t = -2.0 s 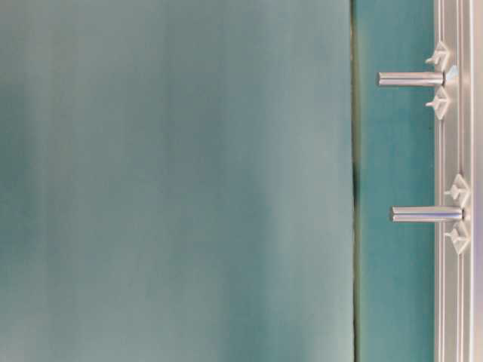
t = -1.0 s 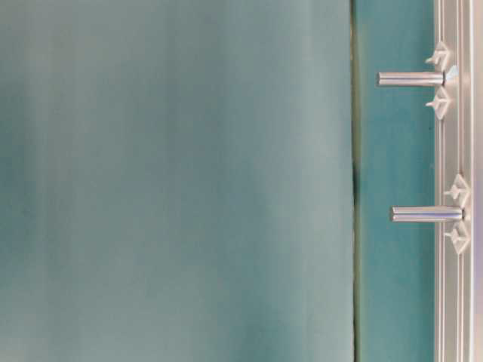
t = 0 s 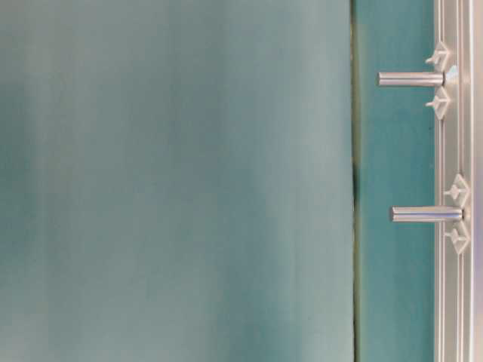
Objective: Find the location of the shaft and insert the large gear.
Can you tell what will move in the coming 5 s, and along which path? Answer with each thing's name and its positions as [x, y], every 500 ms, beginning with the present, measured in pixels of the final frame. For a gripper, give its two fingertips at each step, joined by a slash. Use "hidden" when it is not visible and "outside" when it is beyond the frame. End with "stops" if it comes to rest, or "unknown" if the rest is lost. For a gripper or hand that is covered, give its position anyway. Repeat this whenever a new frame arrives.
robot's left gripper: outside [386, 337]/[388, 339] [438, 300]/[440, 301] [476, 278]/[478, 280] outside outside outside outside outside outside outside

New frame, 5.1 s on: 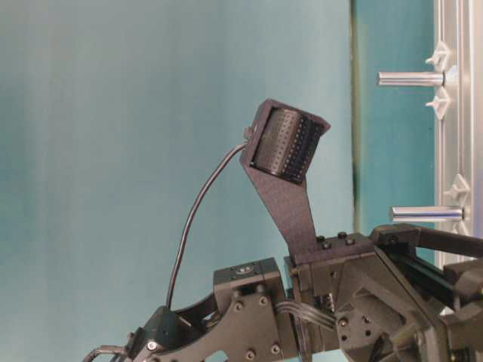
large blue gear: hidden hidden hidden hidden hidden hidden [477, 212] [450, 188] [399, 173] [360, 146] [345, 112]
robot's left gripper: outside outside outside outside outside outside [465, 202]/outside [403, 170]/[449, 176] [338, 149]/[367, 152] [314, 131]/[338, 137] [293, 91]/[313, 93]

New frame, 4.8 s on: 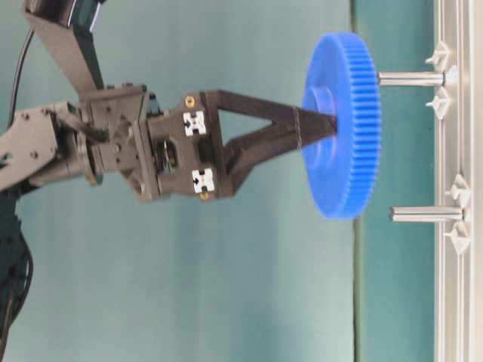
large blue gear: [341, 126] [350, 93] [359, 68] [371, 70] [380, 71] [379, 76] [379, 77] [379, 77] [381, 77] [383, 77] [404, 77]
robot's left gripper: [300, 111]/[321, 115] [301, 69]/[322, 67] [316, 53]/[339, 50] [332, 58]/[356, 54] [343, 59]/[369, 54] [338, 69]/[363, 64] [341, 74]/[366, 70] [340, 74]/[364, 70] [340, 75]/[364, 70] [337, 71]/[364, 64] [339, 76]/[367, 70]

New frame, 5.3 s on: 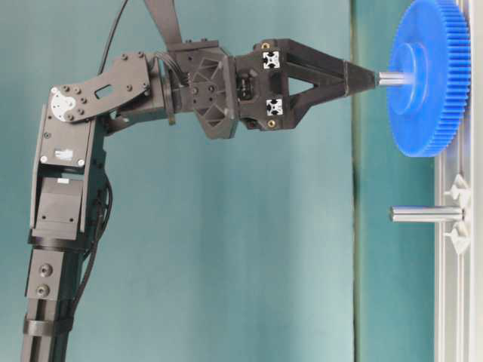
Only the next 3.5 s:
robot's left gripper: [338, 77]/[367, 70] [339, 77]/[367, 70] [305, 72]/[328, 63] [277, 75]/[296, 65] [274, 81]/[293, 70] [273, 77]/[291, 64] stops

